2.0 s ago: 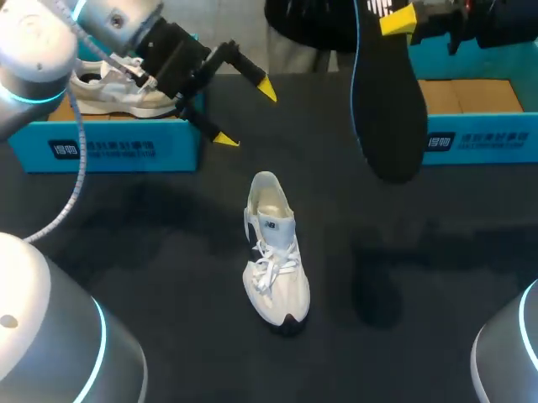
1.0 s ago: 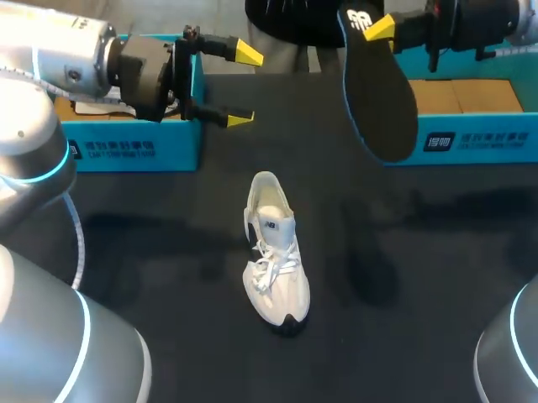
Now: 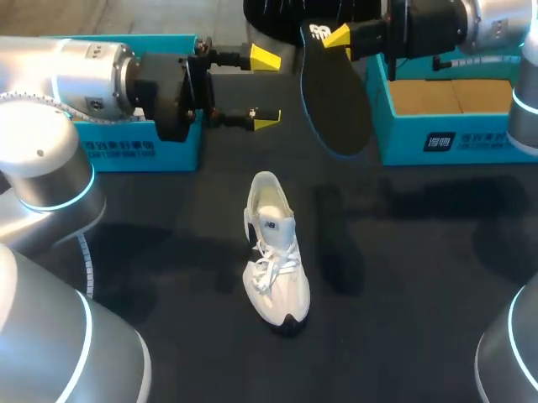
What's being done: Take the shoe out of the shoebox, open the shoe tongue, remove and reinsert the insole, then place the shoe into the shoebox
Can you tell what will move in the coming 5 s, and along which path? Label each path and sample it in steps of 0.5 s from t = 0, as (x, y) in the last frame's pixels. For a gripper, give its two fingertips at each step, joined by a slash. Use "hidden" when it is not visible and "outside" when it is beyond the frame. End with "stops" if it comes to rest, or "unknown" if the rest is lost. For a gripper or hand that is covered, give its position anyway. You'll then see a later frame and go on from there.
black and blue insole: (335, 90) (314, 92) (315, 99) (315, 101) (314, 98) (297, 97) (288, 96) (288, 96) (287, 96) (280, 95) (272, 89)
robot's left gripper: (279, 67)/(279, 114) (297, 68)/(297, 112) (302, 72)/(301, 101) (309, 82)/(309, 96) (309, 89)/(309, 92) (291, 88)/(291, 91) (282, 87)/(282, 90) (283, 85)/(283, 88) (283, 85)/(283, 88) (281, 86)/(282, 89) (264, 82)/(264, 86)
robot's right gripper: (324, 46)/(324, 48) (305, 49)/(305, 50) (307, 55)/(307, 56) (307, 56)/(307, 57) (304, 55)/(304, 63) (321, 40)/(321, 81) (361, 57)/(358, 102) (372, 65)/(368, 110) stops

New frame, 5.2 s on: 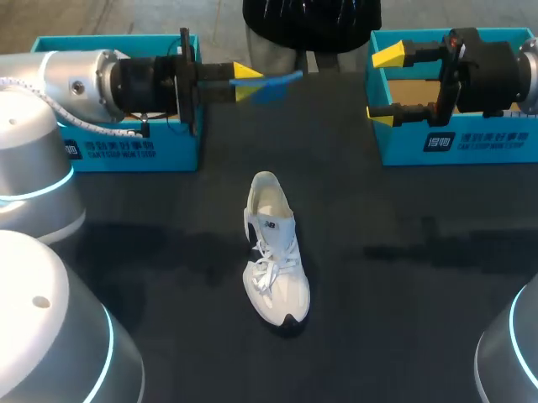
black and blue insole: (269, 86) (265, 74) (267, 75) (270, 89) (271, 99) (273, 106) (278, 118) (285, 122) (288, 118) stops
robot's left gripper: (262, 78)/(263, 82) (260, 70)/(260, 73) (264, 69)/(265, 72) (266, 86)/(265, 87) (267, 80)/(267, 78) (269, 82)/(269, 79) (274, 97)/(274, 95) (284, 100)/(284, 98) (284, 97)/(284, 94) stops
robot's right gripper: (372, 65)/(368, 110) (372, 65)/(368, 110) (372, 65)/(368, 110) (372, 65)/(368, 110) (372, 65)/(368, 110) (372, 65)/(368, 110) (365, 63)/(367, 109) (334, 40)/(361, 86) (298, 44)/(346, 84) (274, 43)/(332, 69) (273, 40)/(339, 51)

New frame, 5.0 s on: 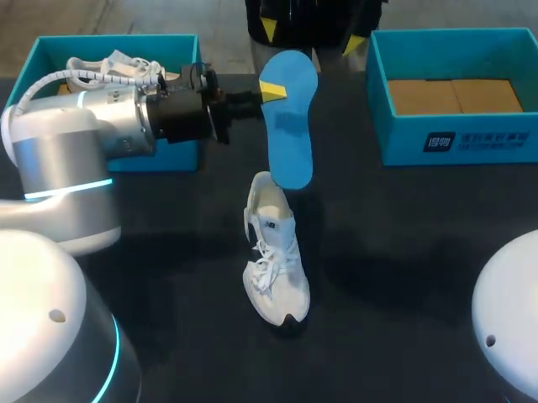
black and blue insole: (289, 118) (288, 116) (288, 117) (287, 118) (287, 120) (285, 121) (281, 120) (278, 119) (275, 118) stops
robot's left gripper: (285, 95)/(285, 92) (285, 93)/(284, 90) (287, 93)/(286, 90) (287, 94)/(287, 92) (283, 96)/(283, 94) (281, 96)/(281, 93) (278, 97)/(278, 95) (273, 95)/(273, 93) (272, 94)/(272, 91) (270, 92)/(270, 90) (268, 90)/(268, 87)
robot's right gripper: (273, 40)/(339, 51) (264, 47)/(329, 50) (256, 54)/(321, 49) (253, 54)/(317, 48) (253, 54)/(318, 47) (266, 55)/(330, 57) (304, 52)/(366, 65) (327, 44)/(386, 67) (340, 47)/(389, 81) (345, 57)/(379, 95) (346, 69)/(363, 110)

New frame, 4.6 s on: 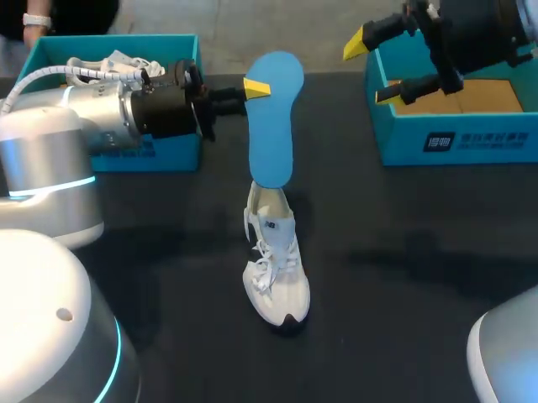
black and blue insole: (273, 117) (272, 116) (272, 115) (273, 110) (274, 86) (274, 71) (270, 68) (270, 56) (270, 65) (274, 74) (278, 82)
robot's left gripper: (270, 92)/(269, 90) (268, 90)/(268, 87) (269, 91)/(268, 88) (271, 89)/(271, 87) (271, 73)/(271, 72) (273, 72)/(273, 72) (268, 72)/(268, 74) (268, 64)/(268, 67) (268, 68)/(268, 71) (272, 81)/(272, 84) (272, 85)/(272, 88)
robot's right gripper: (345, 57)/(375, 96) (346, 71)/(360, 113) (347, 83)/(354, 125) (346, 81)/(353, 123) stops

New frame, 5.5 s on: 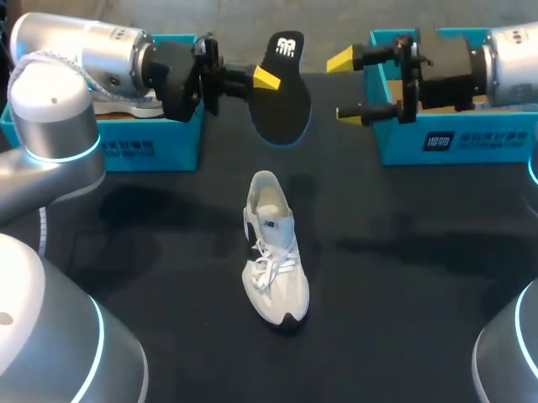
black and blue insole: (282, 91) (293, 87) (298, 85) (299, 86) (299, 86) (300, 87) (314, 76) (311, 63) (309, 54) stops
robot's left gripper: (278, 86)/(278, 89) (290, 83)/(290, 86) (296, 81)/(296, 84) (297, 82)/(297, 84) (296, 81)/(296, 84) (294, 74)/(294, 90) (268, 62)/(265, 102) (250, 84)/(239, 115) (250, 101)/(234, 127) (253, 113)/(237, 137) (254, 113)/(237, 137)
robot's right gripper: (327, 70)/(336, 111) (309, 76)/(315, 100) (300, 85)/(305, 104) (297, 87)/(301, 100) (301, 91)/(302, 95) (303, 91)/(303, 92) (317, 81)/(317, 83) (317, 68)/(318, 68) (312, 60)/(313, 61) stops

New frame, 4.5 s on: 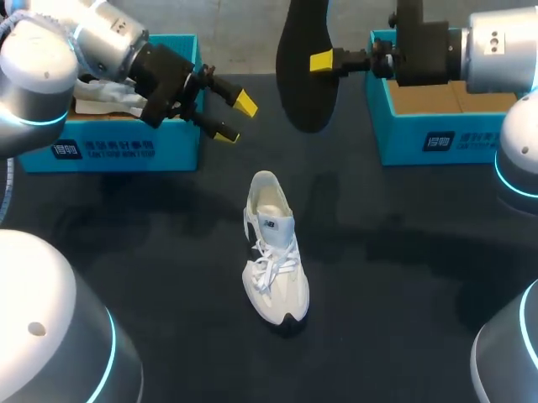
black and blue insole: (307, 53) (308, 51) (310, 49) (311, 48) (313, 49) (308, 53) (302, 60) (300, 75) (289, 95) (275, 107) (267, 118)
robot's left gripper: (253, 113)/(237, 137) (254, 113)/(237, 137) (254, 113)/(237, 137) (254, 113)/(237, 137) (253, 116)/(237, 140) (250, 123)/(234, 147) (252, 128)/(236, 151) (253, 129)/(237, 157) (240, 135)/(223, 163) (233, 138)/(216, 166) (232, 144)/(215, 171)
robot's right gripper: (311, 64)/(311, 65) (311, 64)/(311, 65) (311, 64)/(311, 65) (324, 53)/(324, 53) (319, 64)/(320, 64) (309, 82)/(309, 82) (306, 82)/(306, 82) (303, 101)/(303, 101) (291, 122)/(291, 122) (279, 131)/(279, 130) (268, 140)/(268, 140)

